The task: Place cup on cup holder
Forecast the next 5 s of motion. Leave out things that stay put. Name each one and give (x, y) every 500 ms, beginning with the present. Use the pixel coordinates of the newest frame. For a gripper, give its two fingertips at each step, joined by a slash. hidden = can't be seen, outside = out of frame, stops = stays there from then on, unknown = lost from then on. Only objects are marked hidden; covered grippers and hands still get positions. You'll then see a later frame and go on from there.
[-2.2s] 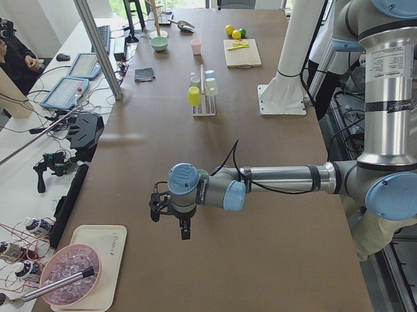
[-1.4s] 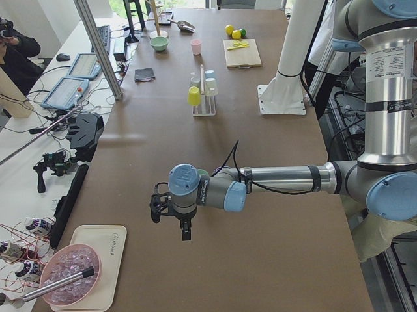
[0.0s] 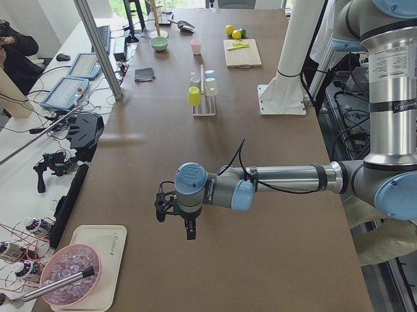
robot's left gripper: (190, 234)/(188, 211) (190, 234)/(189, 211) (186, 233)/(186, 210) (180, 225)/(180, 202) (168, 219)/(169, 197) (157, 213)/(160, 193) (150, 205)/(155, 185) (153, 197)/(159, 179) (162, 189)/(168, 173) (173, 187)/(178, 171) (181, 186)/(185, 170)
robot's right gripper: (211, 8)/(212, 3) (200, 11)/(201, 5) (193, 17)/(193, 11) (185, 24)/(185, 18) (178, 30)/(176, 23) (178, 37)/(174, 30) (182, 42)/(174, 35) (183, 44)/(173, 39) (187, 48)/(175, 44) (190, 49)/(178, 47) (194, 51)/(183, 51)

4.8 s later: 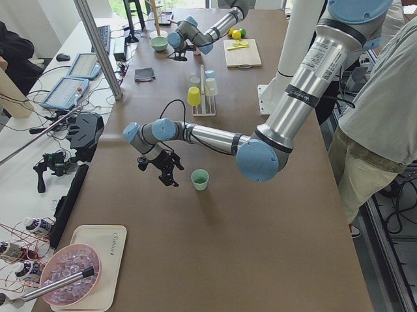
robot's left gripper: (178, 186)/(183, 171) (183, 186)/(188, 171) (187, 185)/(192, 170) (190, 187)/(196, 172) (193, 185)/(198, 170) (195, 185)/(201, 170) (197, 186)/(203, 172) (199, 187)/(205, 172) (200, 187)/(207, 173) stops
robot's right gripper: (193, 50)/(181, 50) (196, 52)/(184, 52) (198, 51)/(186, 51) (202, 49)/(190, 48) (203, 49)/(191, 48) (203, 49)/(191, 48) (202, 49)/(191, 48) stops

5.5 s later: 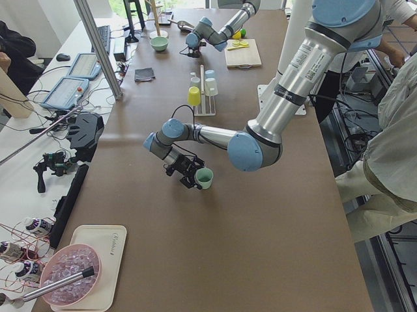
light green cup: (204, 178) (204, 178) (205, 177) (205, 177) (204, 168) (193, 161) (182, 153) (169, 155) (157, 151) (154, 132) (158, 103)
pink cup: hidden hidden hidden hidden (186, 25) (184, 24) (182, 23) (180, 25) (177, 26) (173, 27) (170, 29)
robot's left gripper: (202, 189)/(209, 174) (202, 189)/(209, 175) (203, 190)/(210, 175) (206, 187)/(211, 176) (205, 179)/(211, 168) (192, 171)/(198, 159) (180, 167)/(186, 156) (162, 169)/(168, 159) (148, 160)/(156, 152) (134, 143)/(143, 136) (130, 108)/(140, 101)
robot's right gripper: (202, 45)/(191, 44) (201, 45)/(192, 44) (198, 41)/(189, 40) (195, 33)/(186, 31) (192, 27)/(184, 22) (188, 27)/(183, 19) (183, 29)/(180, 22) (180, 32)/(179, 26) (178, 33)/(175, 29) (175, 35)/(171, 32) (174, 38)/(169, 36)

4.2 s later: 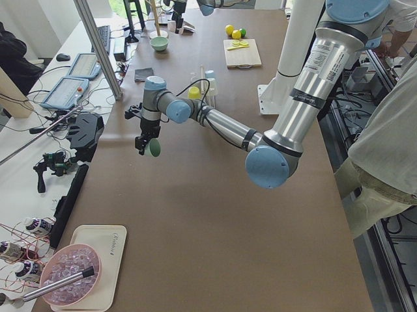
light green cup: (152, 148) (156, 119) (160, 90) (172, 75) (192, 71) (205, 73) (210, 77) stops
pink cup: (175, 27) (172, 28) (169, 30) (170, 33) (173, 38) (177, 40) (181, 41) (186, 44) (187, 53) (188, 61) (189, 67)
robot's left gripper: (141, 154)/(150, 148) (130, 128)/(139, 121) (140, 92)/(149, 85) (165, 76)/(172, 69) (183, 71)/(190, 63) (200, 76)/(206, 69) (203, 81)/(209, 74) stops
robot's right gripper: (176, 34)/(173, 31) (175, 37)/(170, 34) (173, 37)/(167, 35) (168, 34)/(161, 32) (173, 42)/(164, 40) (179, 45)/(169, 44) (185, 42)/(174, 43) (191, 48)/(179, 49) (191, 62)/(180, 62) (193, 68)/(181, 68) (193, 71)/(182, 71)

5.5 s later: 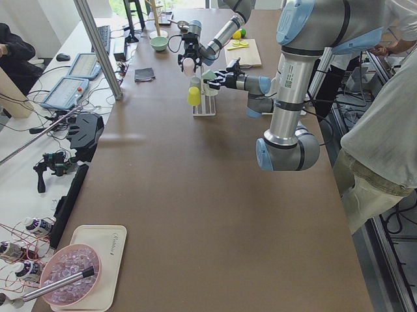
light green cup: (210, 79) (209, 79) (209, 80) (210, 80) (210, 83) (211, 91) (212, 95) (212, 95) hidden hidden (212, 95)
pink cup: (189, 67) (190, 68) (190, 68) (191, 69) (191, 71) (192, 75) (192, 77) (192, 77) hidden hidden (192, 77)
robot's left gripper: (203, 81)/(209, 75) (203, 81)/(209, 74) (203, 82)/(208, 75) (203, 83)/(208, 77) (203, 84)/(209, 77) (203, 84)/(210, 75) (197, 74)/(205, 64) (167, 60)/(177, 52) (130, 71)/(140, 66) (123, 93)/(134, 90) (125, 119)/(137, 115)
robot's right gripper: (193, 72)/(182, 71) (194, 73)/(183, 73) (195, 74)/(183, 73) (195, 74)/(184, 73) (197, 72)/(182, 71) (196, 71)/(181, 70) (193, 68)/(178, 67) (184, 61)/(169, 60) (177, 56)/(164, 55) (173, 52)/(164, 50) (170, 50)/(165, 45)

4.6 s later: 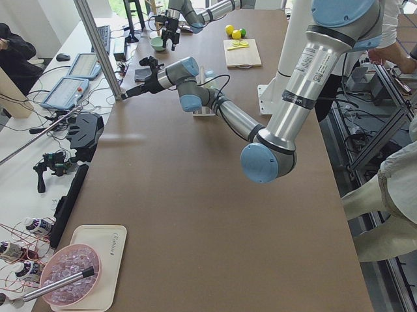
robot's left gripper: (122, 98)/(133, 95) (128, 127)/(140, 121) (138, 153)/(149, 142) (160, 194)/(167, 175) (190, 231)/(192, 208) (191, 236)/(193, 212) (183, 227)/(186, 204) (184, 222)/(187, 199) (186, 222)/(187, 199) (188, 228)/(189, 205) (192, 232)/(192, 208)
robot's right gripper: (172, 51)/(163, 48) (170, 49)/(166, 44) (178, 42)/(177, 36) (191, 28)/(192, 22) (204, 17)/(206, 11) (212, 9)/(213, 2) (217, 6)/outside (217, 7)/(217, 1) (215, 7)/(215, 1) stops

